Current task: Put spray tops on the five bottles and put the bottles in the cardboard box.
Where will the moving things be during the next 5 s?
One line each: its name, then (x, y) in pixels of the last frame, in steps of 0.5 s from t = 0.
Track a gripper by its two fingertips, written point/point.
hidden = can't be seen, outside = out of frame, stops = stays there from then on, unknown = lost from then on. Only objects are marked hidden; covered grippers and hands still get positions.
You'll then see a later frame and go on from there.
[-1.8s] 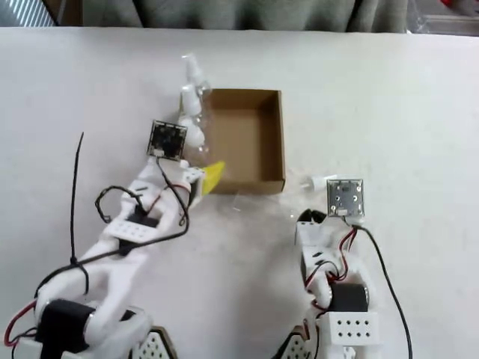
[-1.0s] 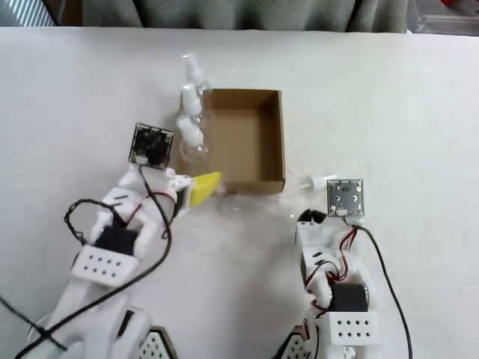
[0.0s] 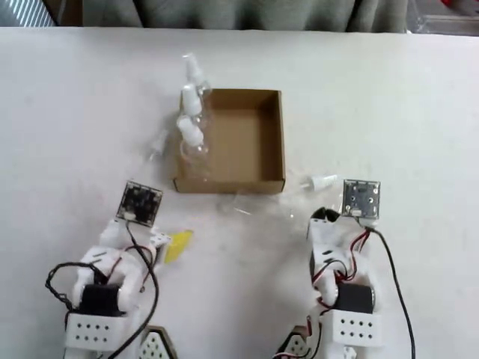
white spray top with tube: (315, 183) (315, 183) (315, 183) (315, 183) (315, 183) (321, 181) (344, 166) (343, 156) (278, 178) (198, 206) (169, 214)
clear plastic bottle: (311, 214) (311, 214) (311, 214) (311, 214) (311, 214) (311, 214) (323, 215) stops
clear plastic bottle: (266, 210) (266, 210) (266, 210) (266, 210) (267, 211) (265, 224) (263, 230) (265, 214) (265, 210) stops
left gripper: (148, 207)/(192, 231) (148, 208)/(180, 226) (148, 209)/(168, 221) (147, 210)/(156, 215) (149, 211)/(157, 216) (150, 212)/(157, 216) (150, 212)/(157, 216) (135, 209)/(143, 213) (112, 208)/(121, 211) (87, 208)/(97, 209) (77, 208)/(87, 208)
right gripper: (323, 207)/(329, 209) (318, 200)/(329, 202) (313, 194)/(329, 195) (308, 187)/(329, 188) (309, 180)/(330, 188) (316, 176)/(331, 185) (341, 161)/(352, 170) (340, 151)/(353, 159) (269, 176)/(283, 175) (181, 209)/(197, 197) (154, 218)/(172, 201)

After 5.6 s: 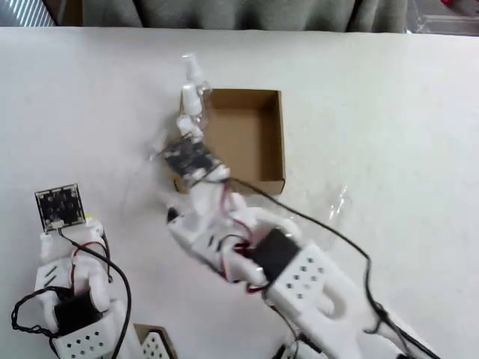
clear plastic bottle: (326, 215) (326, 215) (326, 215) (326, 215) (326, 215) (326, 215) (326, 219) (327, 221) (328, 222) (329, 223) (346, 219)
left gripper: (76, 207)/(86, 207) (81, 206)/(91, 207) (83, 206)/(94, 207) (90, 206)/(100, 208) (104, 206)/(113, 209) (107, 206)/(116, 209) stops
right gripper: (170, 210)/(191, 191) (269, 212)/(290, 204) (332, 217)/(355, 217) (334, 220)/(358, 225) (329, 212)/(353, 219) (326, 209)/(354, 217) (320, 207)/(352, 217) (321, 206)/(353, 216) (323, 206)/(353, 219) (323, 207)/(350, 224) (333, 202)/(368, 216)

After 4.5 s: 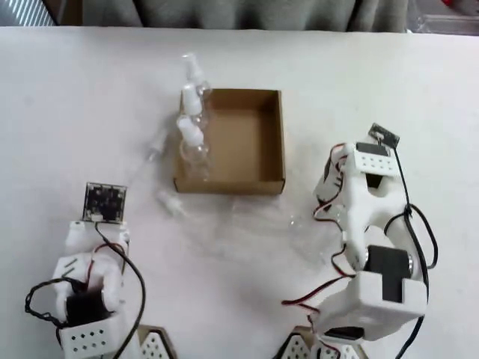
clear plastic bottle: (329, 223) (346, 219) (379, 215) hidden hidden hidden hidden hidden hidden hidden hidden
right gripper: (323, 207)/(350, 224) (333, 202)/(368, 216) (361, 202)/(398, 210) (386, 209)/(422, 215) (391, 213)/(425, 221) (398, 222)/(431, 231) (399, 224)/(431, 234) (393, 219)/(426, 229) (392, 213)/(425, 224) (391, 211)/(424, 222) (391, 207)/(424, 219)

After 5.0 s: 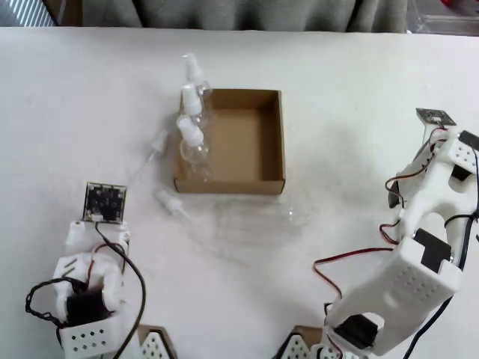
white spray top with tube: (174, 206) (174, 206) (174, 206) (174, 206) (174, 206) (174, 206) (174, 206) (174, 206) (173, 207) (169, 210) (165, 212)
left gripper: (108, 206)/(117, 209) (110, 207)/(119, 210) (121, 207)/(129, 211) (122, 207)/(131, 211) (129, 199)/(138, 201) (152, 197)/(173, 196) (162, 201)/(188, 197) (165, 208)/(190, 204) (163, 207)/(187, 204) (159, 208)/(183, 213) (158, 213)/(185, 219)
right gripper: (391, 207)/(424, 219) (373, 226)/(409, 229) (355, 242)/(386, 248) (342, 241)/(375, 248) stops

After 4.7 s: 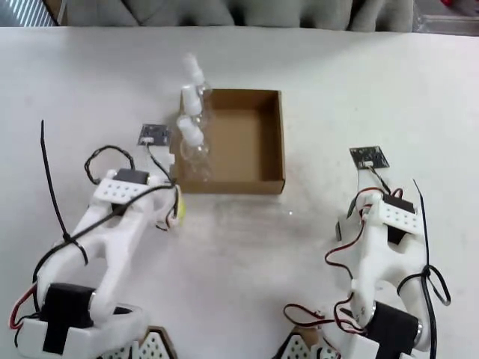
white spray top with tube: (166, 212) (165, 212) (164, 212) (164, 212) (164, 212) (163, 213) (160, 214) (150, 210) (121, 189) (101, 152) (90, 96)
clear plastic bottle: hidden hidden hidden hidden hidden hidden hidden hidden (384, 146) (341, 125) (266, 170)
left gripper: (157, 210)/(181, 220) (158, 215)/(187, 219) (159, 220)/(194, 218) (159, 215)/(184, 212) (160, 216)/(185, 214) (162, 214)/(182, 213) (157, 214)/(174, 217) (146, 210)/(164, 213) (116, 191)/(136, 191) (90, 149)/(117, 146) (73, 88)/(112, 85)
right gripper: (339, 240)/(372, 246) (339, 240)/(372, 246) (339, 240)/(372, 246) (339, 240)/(372, 246) (339, 240)/(372, 246) (339, 240)/(372, 246) (344, 234)/(377, 240) (365, 197)/(400, 201) (366, 131)/(404, 139) (319, 107)/(361, 108) (242, 162)/(278, 146)

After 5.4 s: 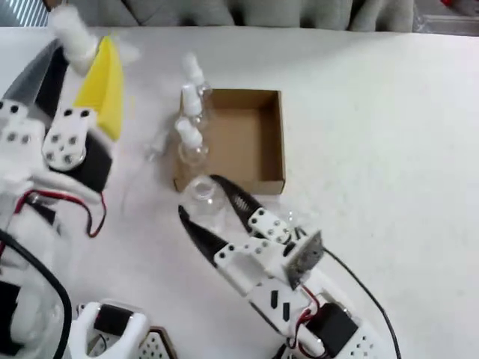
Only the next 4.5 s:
white spray top with tube: (81, 51) (161, 45) (183, 64) (192, 73) (189, 74) (186, 75) (196, 83) (198, 117) (204, 149) (206, 167)
clear plastic bottle: (205, 206) (207, 205) (213, 198) (213, 198) (213, 199) (213, 199) (213, 200) (213, 200) (213, 201) (212, 204)
left gripper: (60, 39)/(107, 36) (144, 32)/(187, 35) (169, 48)/(208, 53) (179, 59)/(218, 65) (175, 59)/(214, 65) (170, 59)/(211, 65) (182, 67)/(220, 75) (185, 103)/(220, 109) (192, 137)/(224, 144) (195, 154)/(226, 164)
right gripper: (180, 206)/(211, 176) (183, 204)/(213, 176) (189, 197)/(220, 171) (189, 197)/(220, 171) (189, 197)/(220, 172) (189, 198)/(219, 172) (189, 198)/(219, 173) stops

